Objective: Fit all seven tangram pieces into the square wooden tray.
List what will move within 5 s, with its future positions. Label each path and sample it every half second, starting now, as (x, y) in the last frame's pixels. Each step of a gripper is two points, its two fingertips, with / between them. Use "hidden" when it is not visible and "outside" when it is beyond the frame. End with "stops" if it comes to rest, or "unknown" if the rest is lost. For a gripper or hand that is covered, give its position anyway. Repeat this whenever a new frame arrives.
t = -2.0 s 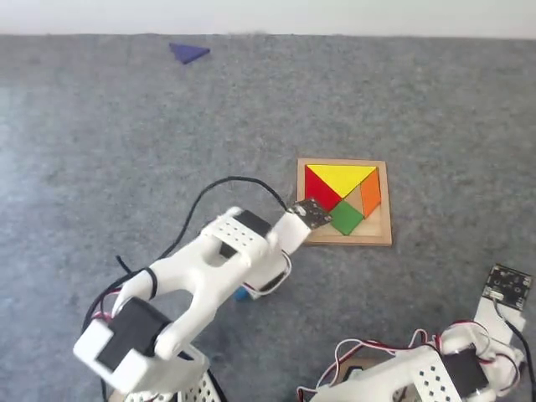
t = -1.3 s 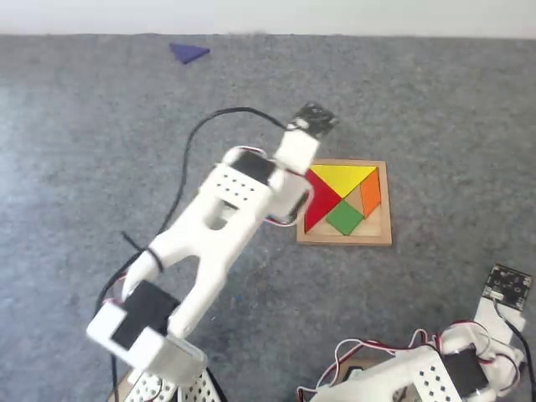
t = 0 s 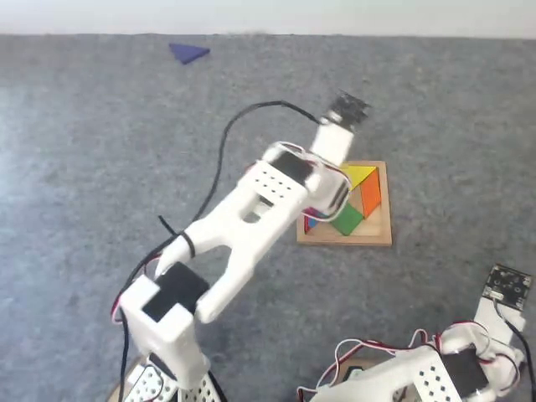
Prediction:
small blue triangle: (317, 215) (323, 224) stops
purple triangle: (188, 53) (188, 53) (188, 53) (188, 53) (188, 53) (188, 53) (188, 53) (188, 53) (188, 53) (221, 110) (254, 167)
left gripper: (310, 199)/(327, 209) (305, 204)/(322, 213) (315, 214)/(330, 222) (285, 196)/(301, 203) (218, 186)/(238, 191) (194, 196)/(216, 199) (201, 225)/(222, 229) (202, 242)/(222, 247) stops
right gripper: (499, 348)/(510, 352) (499, 348)/(510, 352) (499, 348)/(510, 352) (475, 328)/(486, 331) (438, 304)/(450, 304) (425, 296)/(436, 295) stops

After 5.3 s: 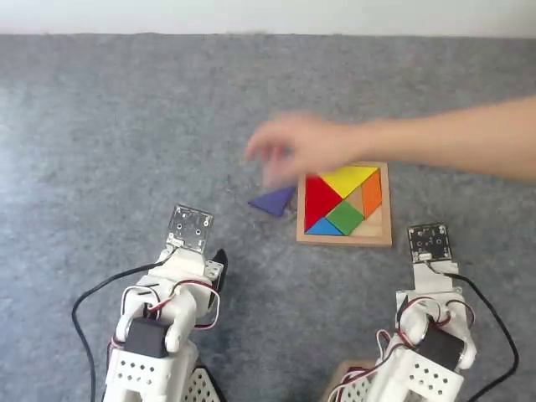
left gripper: (202, 243)/(222, 249) (202, 243)/(222, 249) (202, 243)/(222, 249) (202, 243)/(222, 249) (202, 243)/(222, 249) (202, 243)/(222, 249) (202, 243)/(222, 249) (202, 244)/(222, 250) (205, 243)/(225, 251) (220, 212)/(238, 231) (236, 181)/(252, 211)

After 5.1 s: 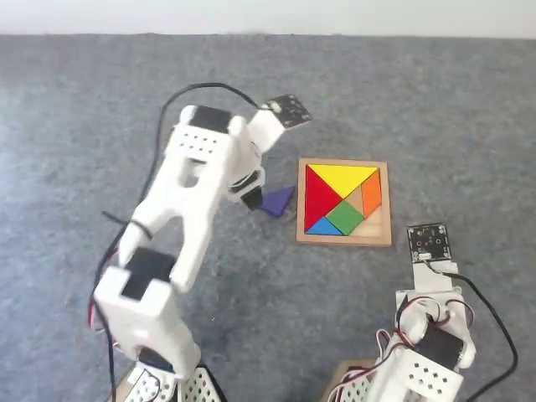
purple triangle: (274, 201) (274, 201) hidden (273, 198) (272, 197) hidden hidden (279, 171) (276, 172) (272, 176) (271, 174)
left gripper: (238, 177)/(254, 209) (254, 189)/(268, 219) (267, 189)/(281, 217) (269, 186)/(282, 210) (268, 185)/(283, 208) (265, 189)/(280, 214) (267, 186)/(281, 206) (267, 161)/(288, 169) (266, 167)/(289, 173) (262, 174)/(286, 177) (261, 170)/(287, 166)

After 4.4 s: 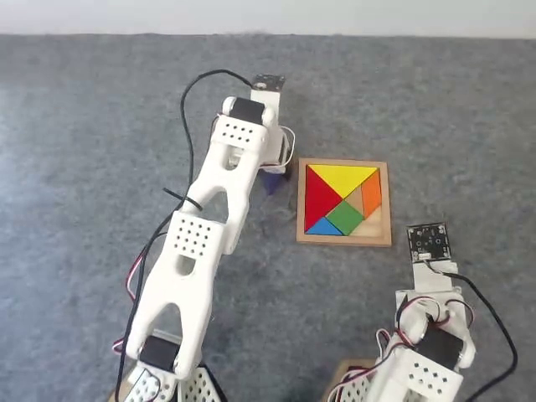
purple triangle: (272, 176) (271, 175) (268, 168) (255, 195) hidden (397, 183) (393, 188) (385, 197) (379, 204) (377, 209) (370, 224)
left gripper: (262, 174)/(286, 178) (261, 170)/(289, 167) (260, 167)/(276, 162) (249, 193)/(260, 194) (322, 205)/(333, 212) (373, 189)/(385, 194) (384, 181)/(397, 185) (379, 192)/(391, 196) (374, 200)/(387, 206) (367, 198)/(383, 203) (347, 191)/(363, 195)

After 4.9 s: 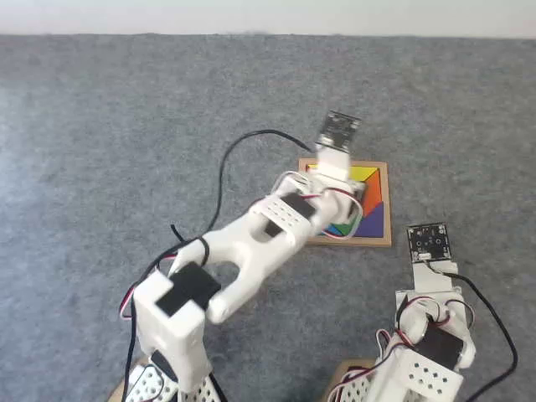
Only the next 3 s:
left gripper: (347, 186)/(363, 189) (350, 213)/(362, 218) (339, 198)/(349, 203) (288, 155)/(300, 158) (231, 159)/(240, 160) (193, 196)/(198, 197) (192, 244)/(199, 245)

